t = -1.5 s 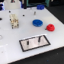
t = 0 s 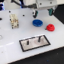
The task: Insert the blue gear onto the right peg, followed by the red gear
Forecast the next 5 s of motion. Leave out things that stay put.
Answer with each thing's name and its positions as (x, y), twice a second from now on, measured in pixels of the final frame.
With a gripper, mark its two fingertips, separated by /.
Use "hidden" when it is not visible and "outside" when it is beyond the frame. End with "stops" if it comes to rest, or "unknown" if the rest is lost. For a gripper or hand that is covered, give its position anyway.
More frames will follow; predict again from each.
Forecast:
blue gear: (38, 23) (38, 23) (39, 23) (41, 22) (42, 20) (44, 19) (45, 21) (45, 26) (45, 34) (45, 37) (44, 36)
gripper: (28, 21)/(44, 17) (27, 28)/(42, 24) (27, 29)/(42, 26) (30, 29)/(40, 26) (31, 26)/(41, 24) (32, 25)/(43, 22) (31, 28)/(44, 24) (28, 35)/(42, 31) (28, 47)/(44, 43) (29, 52)/(44, 47) (28, 46)/(43, 42)

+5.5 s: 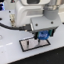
blue gear: (43, 35) (41, 37) (41, 39) (40, 41) (39, 41) stops
red gear: hidden hidden hidden hidden hidden (51, 28) (51, 28) (51, 28) (51, 28) (51, 28) (52, 28)
gripper: (27, 47)/(42, 43) (25, 50)/(40, 46) (25, 51)/(40, 47) (26, 54)/(40, 50) (25, 50)/(44, 45) (25, 38)/(47, 33) (34, 30)/(53, 25) (41, 26)/(58, 22) (41, 30)/(57, 26) (41, 34)/(56, 30) (41, 34)/(56, 30)

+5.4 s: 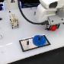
red gear: (53, 28) (54, 25) (55, 23) (55, 21) (49, 25) (48, 31) (44, 35) (43, 36) (43, 36) (43, 35) (43, 35)
gripper: (43, 34)/(55, 30) (47, 31)/(54, 29) (48, 26)/(57, 24) (42, 27)/(52, 25) (35, 33)/(46, 31) (33, 42)/(44, 39) (30, 45)/(41, 43) (29, 47)/(39, 44) (29, 46)/(40, 43) (29, 46)/(40, 43) (30, 45)/(40, 42)

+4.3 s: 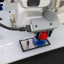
gripper: (29, 46)/(40, 43) (30, 45)/(40, 42) (30, 45)/(40, 42) (30, 45)/(40, 42) (29, 46)/(40, 43) (29, 46)/(39, 43) (28, 44)/(39, 42) (28, 46)/(39, 43) (28, 46)/(39, 43) (28, 45)/(39, 42) (28, 45)/(38, 43)

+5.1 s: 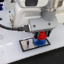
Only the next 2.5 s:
red gear: (42, 35) (41, 36) (41, 34) (41, 34) (41, 35) (40, 37)
gripper: (28, 46)/(38, 43) (28, 47)/(38, 44) (27, 43)/(38, 41) (27, 42)/(37, 39) (27, 45)/(37, 42) (27, 48)/(37, 46)

